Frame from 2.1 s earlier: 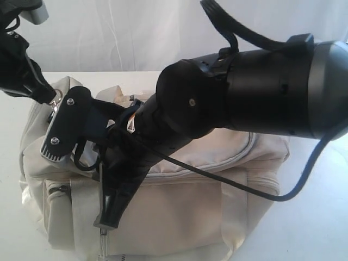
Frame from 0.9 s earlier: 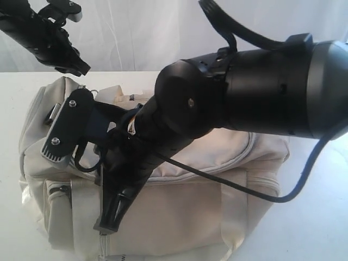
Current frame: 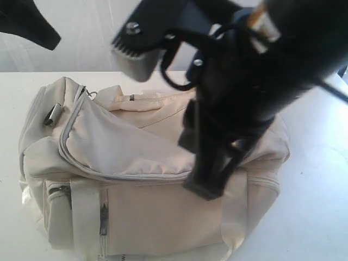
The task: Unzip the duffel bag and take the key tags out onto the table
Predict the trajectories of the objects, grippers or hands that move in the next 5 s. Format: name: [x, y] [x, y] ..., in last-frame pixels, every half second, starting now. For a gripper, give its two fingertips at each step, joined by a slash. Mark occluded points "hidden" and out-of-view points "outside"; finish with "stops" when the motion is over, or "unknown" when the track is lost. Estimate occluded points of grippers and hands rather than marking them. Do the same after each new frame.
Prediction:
beige duffel bag: [154, 167] [154, 167] [154, 167] [154, 161] [154, 156] [154, 159] stops
robot's left gripper: [39, 36]/[63, 41] [126, 162]/[127, 164] [143, 143]/[140, 187] [143, 142]/[143, 172] [124, 5]/[126, 10] [103, 44]/[113, 61] [59, 25]/[83, 47] [25, 80]/[27, 82] outside outside outside
robot's right gripper: [181, 148]/[190, 129] [282, 151]/[283, 151] [309, 154]/[309, 153] [313, 148]/[313, 148] [310, 145]/[310, 145] [307, 141]/[307, 141] [305, 140]/[305, 140] [299, 133]/[299, 133] [266, 119]/[266, 119] [181, 69]/[181, 69] [175, 137]/[180, 134]

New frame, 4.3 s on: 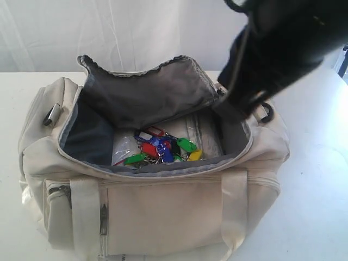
bunch of colourful key tags: [162, 148] [162, 148] [162, 148] [164, 150] [177, 145] [224, 111] [271, 78] [318, 120] [312, 202] [293, 231] [295, 229]
robot's right gripper: [223, 80]/[223, 80] [178, 111]/[178, 111] [160, 150]/[188, 132] [151, 165]/[173, 147] [176, 135]/[182, 129] [173, 67]/[181, 61] outside outside [335, 180]/[347, 176] [286, 211]/[296, 209] [287, 197]/[317, 190]

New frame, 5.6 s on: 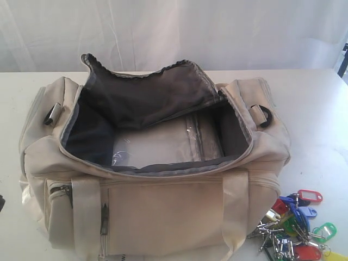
robot's left gripper: outside [0, 191]/[2, 193] outside outside outside stops

